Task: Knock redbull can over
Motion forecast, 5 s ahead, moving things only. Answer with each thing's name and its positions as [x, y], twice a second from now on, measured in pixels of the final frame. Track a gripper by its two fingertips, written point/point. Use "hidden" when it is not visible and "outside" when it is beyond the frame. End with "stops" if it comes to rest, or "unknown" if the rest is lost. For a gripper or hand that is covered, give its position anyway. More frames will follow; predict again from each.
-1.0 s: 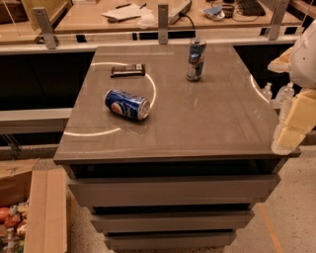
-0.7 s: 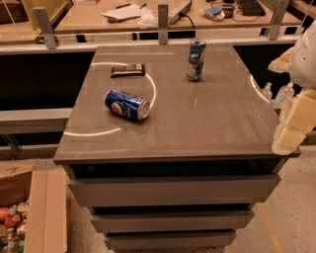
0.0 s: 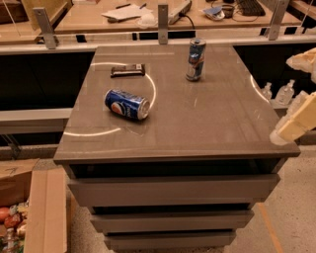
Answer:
slim Red Bull can: [196, 59] [196, 59] [196, 59] [196, 59] [196, 59] [196, 59] [196, 59] [196, 59] [196, 59] [194, 60] [188, 61]
robot gripper: [274, 139]/[288, 62] [271, 117]/[281, 67] [268, 94]/[274, 73] [263, 74]/[267, 71] [258, 67]/[262, 65] [253, 66]/[258, 63] [245, 61]/[252, 58] [237, 56]/[247, 53] [234, 50]/[238, 49] [222, 47]/[225, 45] [206, 48]/[210, 46]

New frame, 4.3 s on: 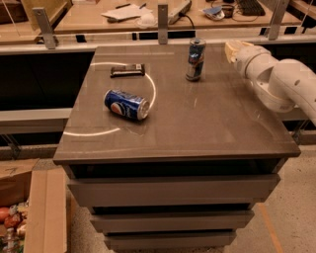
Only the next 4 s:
slim Red Bull can: [196, 59] [190, 61] [185, 62] [177, 65] [164, 70] [152, 74] [153, 84] [158, 93] [159, 93]
blue Pepsi can: [127, 105] [127, 105] [127, 105] [127, 105] [127, 105] [127, 105] [123, 108] [119, 111] [121, 107]
robot gripper: [227, 46]/[230, 44] [211, 48]/[215, 46] [196, 50]/[199, 47] [182, 51]/[185, 49] [170, 53]/[173, 51] [158, 55]/[161, 52] [151, 59]/[154, 56] [148, 62]/[150, 59] [146, 62]/[149, 59]

